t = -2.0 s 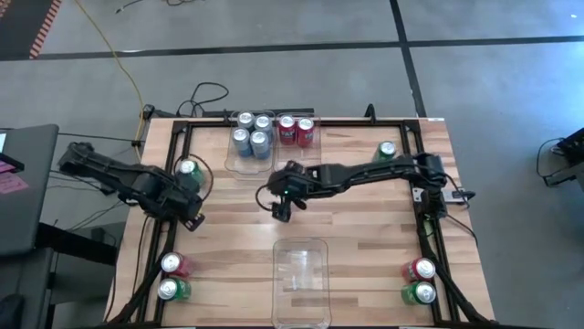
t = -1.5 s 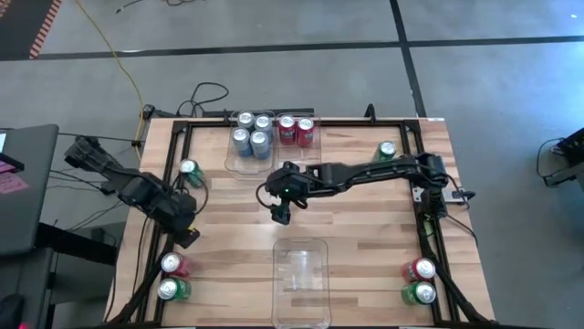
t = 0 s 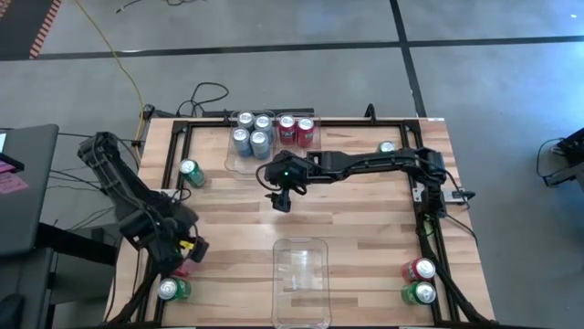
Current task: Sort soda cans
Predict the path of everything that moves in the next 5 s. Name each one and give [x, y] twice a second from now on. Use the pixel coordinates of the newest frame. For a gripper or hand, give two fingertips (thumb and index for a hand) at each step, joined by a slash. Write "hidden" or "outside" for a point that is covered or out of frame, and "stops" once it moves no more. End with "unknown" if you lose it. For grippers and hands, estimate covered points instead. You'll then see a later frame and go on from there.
red soda can: [178, 265] [178, 265] [178, 265] [178, 265] [178, 265] [178, 265] [179, 265] [187, 257] [200, 245] [226, 203] [251, 162]
robot's left gripper: [194, 241]/[206, 248] [189, 246]/[200, 254] [181, 237]/[193, 245] [171, 254]/[189, 264] [162, 257]/[181, 268] [165, 254]/[183, 266] [171, 253]/[187, 264] [183, 238]/[198, 250] [198, 223]/[212, 235] [229, 194]/[242, 207] [260, 159]/[270, 173]
robot's right gripper: [265, 197]/[269, 174] [271, 200]/[276, 178] [275, 205]/[279, 183] [276, 205]/[280, 183] [275, 203]/[279, 181] [275, 203]/[279, 181] [280, 202]/[284, 180] [295, 191]/[300, 168] [329, 172]/[340, 152] [328, 178]/[339, 160] [328, 181]/[339, 162]

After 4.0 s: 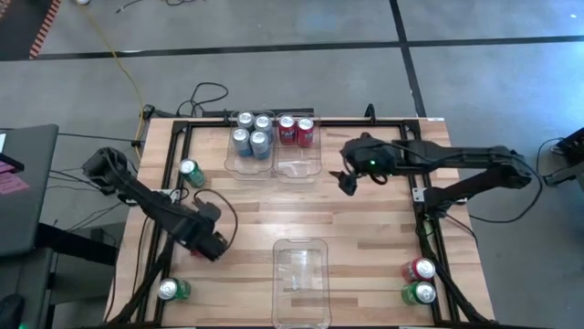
red soda can: [200, 245] [226, 203] [251, 162] [264, 152] [274, 151] [285, 149] stops
human hand: outside outside outside outside outside [260, 26]/[256, 31] [305, 45]/[301, 50] [363, 64]/[357, 68] [421, 77]/[412, 78] [500, 97]/[491, 99] [578, 99]/[569, 103]
robot's left gripper: [198, 223]/[212, 235] [229, 194]/[242, 207] [260, 159]/[270, 173] [285, 132]/[295, 146] [290, 124]/[300, 137] [285, 132]/[295, 144] [285, 131]/[296, 145] [283, 128]/[295, 145] [274, 122]/[288, 143] [260, 155]/[272, 176] [260, 170]/[270, 193]
robot's right gripper: [329, 172]/[340, 152] [328, 178]/[339, 160] [328, 181]/[339, 162] [336, 179]/[348, 161] [341, 182]/[353, 165] [342, 183]/[354, 167] [341, 183]/[354, 167] [341, 183]/[353, 166] [342, 183]/[353, 166] [348, 198]/[355, 179] [348, 211]/[357, 195]

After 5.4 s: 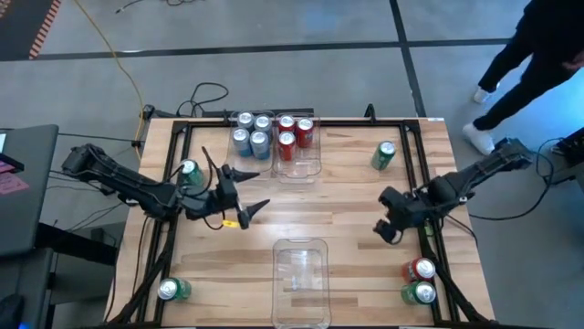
red soda can: [418, 270] [418, 270] [418, 270] [418, 270] [418, 270] [416, 269] [410, 268] hidden [334, 160] [314, 147] [307, 147]
robot's left gripper: [260, 174]/[270, 199] [260, 167]/[268, 195] [259, 164]/[268, 193] [260, 164]/[269, 192] [262, 160]/[270, 188] [263, 160]/[270, 188] [258, 158]/[267, 185] [247, 159]/[256, 184] [244, 150]/[256, 174] [243, 143]/[256, 165] [242, 142]/[256, 162]
robot's right gripper: [372, 231]/[385, 216] [390, 254]/[407, 242] [413, 265]/[438, 257] [411, 274]/[435, 264] [411, 275]/[435, 262] [403, 273]/[427, 263] [389, 262]/[406, 252] [357, 213]/[370, 199] [332, 173]/[345, 159] [314, 144]/[327, 133] [305, 155]/[315, 142]

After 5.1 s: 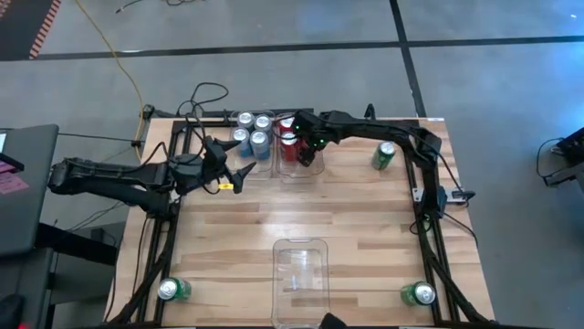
robot's left gripper: [242, 142]/[256, 162] [241, 143]/[256, 163] [231, 151]/[246, 170] [229, 157]/[243, 177] [228, 156]/[243, 176] [223, 157]/[239, 176] [225, 163]/[240, 181] [227, 165]/[242, 184] [232, 163]/[247, 183] [238, 160]/[251, 181] [240, 160]/[253, 182]
robot's right gripper: [304, 154]/[314, 141] [296, 153]/[308, 137] [307, 146]/[320, 128] [303, 167]/[311, 155] [303, 158]/[311, 148] [303, 167]/[310, 155] [329, 170]/[336, 157] [372, 191]/[382, 181] [404, 250]/[416, 240] [428, 296]/[444, 282] [423, 312]/[441, 293]

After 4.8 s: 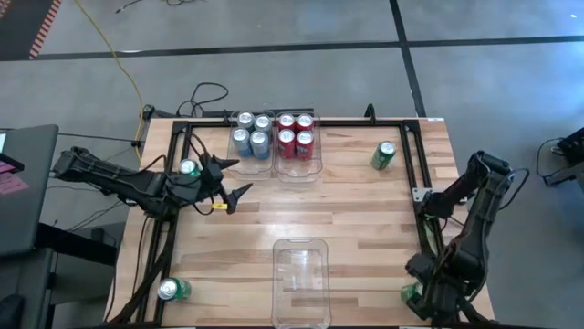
green soda can: [418, 293] [418, 293] [418, 293] [418, 293] [416, 294] [403, 288] [391, 281] hidden hidden [306, 258] hidden
robot's left gripper: [240, 161]/[253, 183] [241, 158]/[253, 180] [242, 159]/[254, 181] [241, 159]/[254, 181] [241, 159]/[253, 181] [242, 159]/[254, 181] [238, 163]/[251, 184] [236, 169]/[249, 189] stops
robot's right gripper: [425, 308]/[444, 289] [418, 308]/[437, 289] [413, 302]/[433, 283] [413, 303]/[434, 287] [409, 304]/[428, 289] [404, 301]/[419, 286] [384, 277]/[395, 260] [373, 258]/[382, 239] [340, 243]/[347, 222] [315, 266]/[316, 243] [317, 265]/[317, 244]

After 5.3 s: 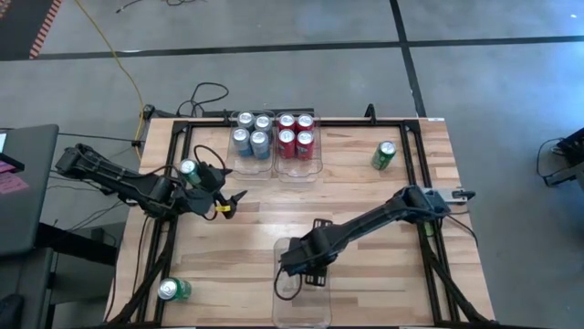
green soda can: [383, 155] [383, 155] [383, 155] [383, 155] [383, 155] [383, 155] [382, 155] [382, 155] [378, 158] [362, 178] [342, 201]
robot's left gripper: [233, 171]/[247, 190] [235, 173]/[248, 194] [235, 173]/[248, 193] [235, 175]/[248, 195] [235, 174]/[248, 195] [234, 175]/[247, 196] [234, 178]/[246, 199] [234, 177]/[246, 198] [233, 173]/[246, 194] [234, 175]/[247, 194] [245, 182]/[258, 203]
robot's right gripper: [317, 263]/[320, 242] [318, 263]/[325, 239] [324, 258]/[333, 233] [337, 209]/[353, 188] [360, 154]/[381, 142] [372, 151]/[392, 141] [376, 156]/[395, 150] [373, 152]/[392, 146] [374, 159]/[389, 153] [364, 177]/[378, 166] [342, 212]/[352, 195]

